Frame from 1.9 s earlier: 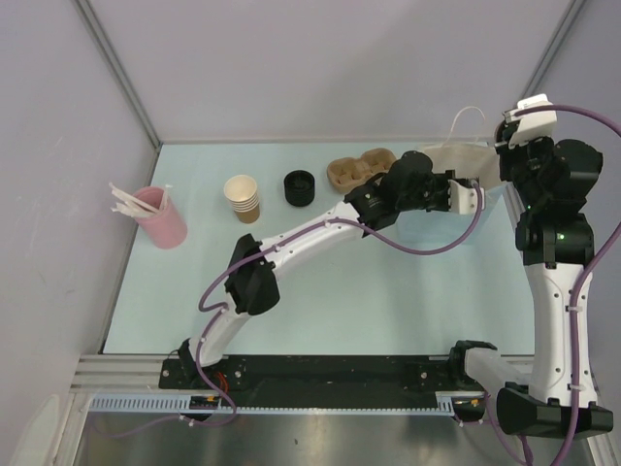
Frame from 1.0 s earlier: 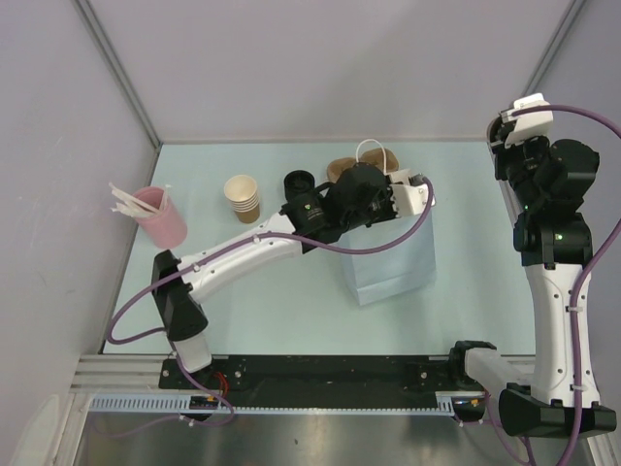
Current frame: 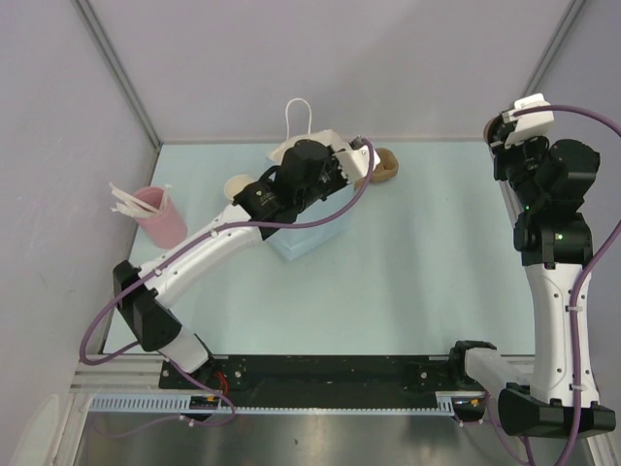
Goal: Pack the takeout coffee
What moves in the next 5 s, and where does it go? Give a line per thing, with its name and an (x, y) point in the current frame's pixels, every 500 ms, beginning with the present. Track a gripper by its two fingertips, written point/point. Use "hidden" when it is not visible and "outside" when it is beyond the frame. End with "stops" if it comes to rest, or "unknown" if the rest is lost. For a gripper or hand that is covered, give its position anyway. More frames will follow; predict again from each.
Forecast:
light blue paper bag: (312, 195) (320, 209) (325, 218) (342, 233) (349, 236) stops
brown coffee cup with black lid: (499, 132) (492, 133) (482, 135) (456, 135) (426, 119) (375, 149) (349, 189) (354, 204) (358, 210) (364, 213) (365, 220)
robot's left gripper: (338, 165)/(338, 165) (350, 193)/(350, 193) (360, 203)/(360, 203) (369, 208)/(371, 213) (356, 156)/(377, 197) (259, 144)/(290, 171) (247, 158)/(278, 180) (252, 159)/(282, 181) (277, 149)/(303, 173) (301, 154)/(325, 177) (314, 162)/(315, 162)
robot's right gripper: (499, 136)/(499, 136) (494, 137)/(494, 137) (485, 138)/(485, 138) (456, 140)/(456, 140) (428, 120)/(428, 120) (378, 149)/(378, 149) (348, 190)/(348, 190) (351, 201)/(351, 201) (352, 207)/(352, 207) (356, 208)/(356, 208) (358, 216)/(358, 216)

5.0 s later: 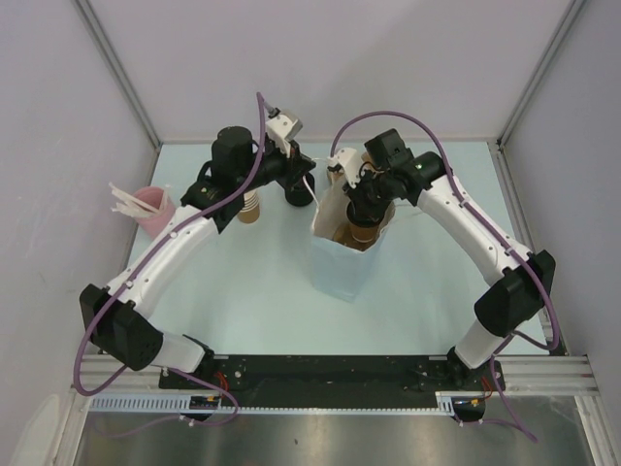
brown coffee cup with black lid: (365, 220) (368, 219) (367, 223) (367, 226) (368, 229) stops
robot's left gripper: (314, 162)/(316, 163) (311, 161)/(311, 161) (314, 163)/(314, 163) (309, 163)/(309, 163) (302, 161)/(302, 161) (299, 160)/(299, 160) (292, 162)/(292, 162) (294, 167)/(294, 167) (298, 166)/(298, 166) (298, 166)/(298, 166) (305, 168)/(306, 168)
robot's right gripper: (358, 216)/(358, 216) (363, 214)/(363, 214) (361, 221)/(361, 221) (363, 222)/(363, 222) (367, 225)/(367, 225) (365, 225)/(365, 225) (367, 226)/(367, 226) (365, 230)/(365, 230) (369, 229)/(369, 229) stops

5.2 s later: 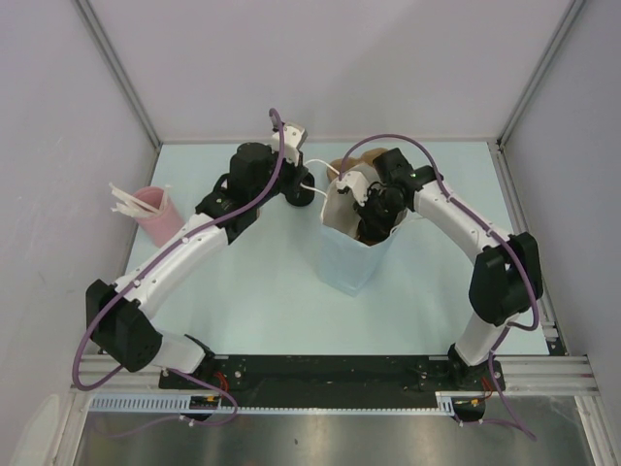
light blue paper bag: (357, 231) (357, 231) (358, 231) (358, 230) (357, 228) (355, 216) (358, 200) stops
brown coffee cup with black lid: (370, 233) (370, 233) (370, 232) (370, 231) (368, 228) (364, 218) (372, 208) stops
robot's left gripper: (305, 168)/(307, 169) (305, 168)/(310, 171) (303, 167)/(312, 172) (303, 167)/(315, 173) (317, 152)/(317, 153) (345, 142)/(345, 142) (361, 128)/(362, 128) (348, 115)/(373, 139) (216, 93)/(258, 113) (161, 154)/(199, 164) (158, 178)/(187, 185)
robot's right gripper: (369, 232)/(369, 232) (369, 236)/(372, 229) (364, 234)/(375, 211) (364, 216)/(377, 185) (393, 183)/(417, 155) (403, 180)/(426, 160) (413, 176)/(436, 160) (418, 177)/(444, 161) stops

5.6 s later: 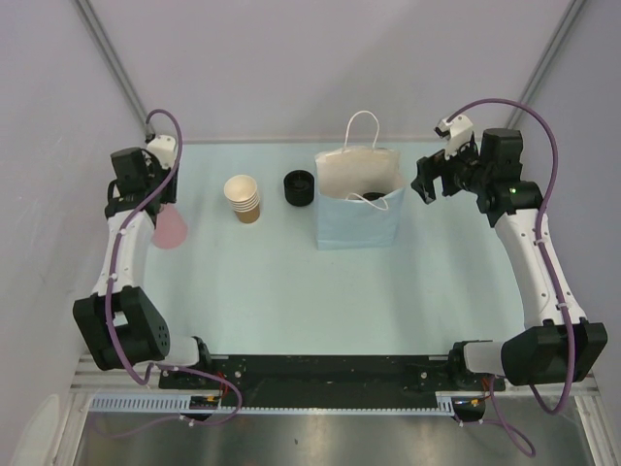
white wrapped straw: hidden hidden hidden hidden (142, 188) (163, 169) (198, 141) (243, 145) (287, 149) (330, 155) (330, 178)
robot's left gripper: (163, 184)/(174, 186) (167, 188)/(168, 188) (163, 186)/(163, 186) (155, 181)/(155, 181) (140, 150)/(140, 150) (152, 144)/(152, 144) (173, 117)/(173, 117) (244, 110)/(244, 110) (304, 109)/(304, 109) (327, 132)/(327, 132) (329, 165)/(329, 165)
robot's right gripper: (413, 184)/(443, 166) (413, 184)/(443, 166) (413, 184)/(442, 166) (413, 184)/(442, 166) (414, 184)/(443, 166) (415, 183)/(445, 166) (415, 184)/(445, 167) (437, 178)/(468, 166) (438, 189)/(467, 180) (437, 199)/(464, 191) (437, 200)/(464, 193)

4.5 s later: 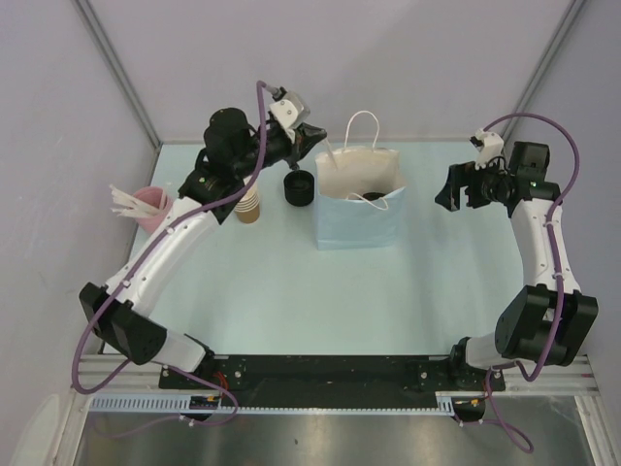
white wrapped straw: (330, 153) (330, 178) (329, 187) (332, 185) hidden hidden hidden hidden hidden hidden hidden
robot's left gripper: (327, 133)/(327, 133) (329, 165)/(329, 165) (321, 171)/(321, 171) (326, 166)/(327, 167) (327, 159)/(330, 162) (321, 153)/(334, 166) (260, 132)/(292, 155) (217, 151)/(248, 164) (180, 163)/(210, 170) (165, 172)/(190, 174) (141, 154)/(177, 161)
robot's right gripper: (437, 199)/(464, 191) (437, 200)/(464, 193) (438, 200)/(465, 193) (440, 201)/(467, 194) (440, 201)/(467, 194) (439, 202)/(466, 195) (433, 203)/(459, 195) (430, 199)/(458, 189) (444, 184)/(479, 167) (446, 177)/(483, 161) (455, 156)/(496, 145)

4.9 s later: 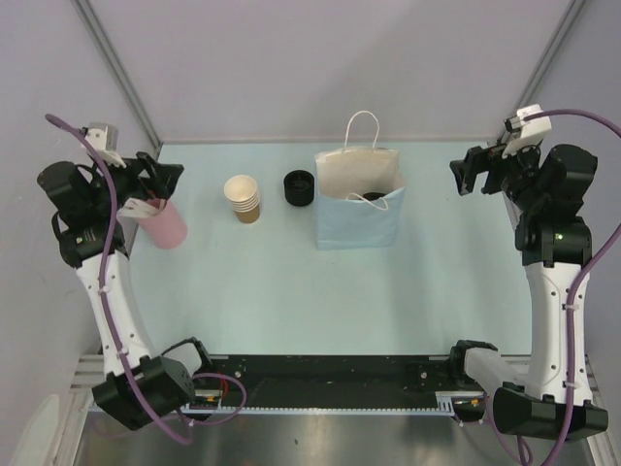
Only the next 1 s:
robot's left gripper: (148, 161)/(180, 165) (135, 146)/(173, 155) (117, 127)/(162, 138)
robot's right gripper: (453, 162)/(493, 149) (460, 146)/(502, 135) (471, 133)/(518, 120)

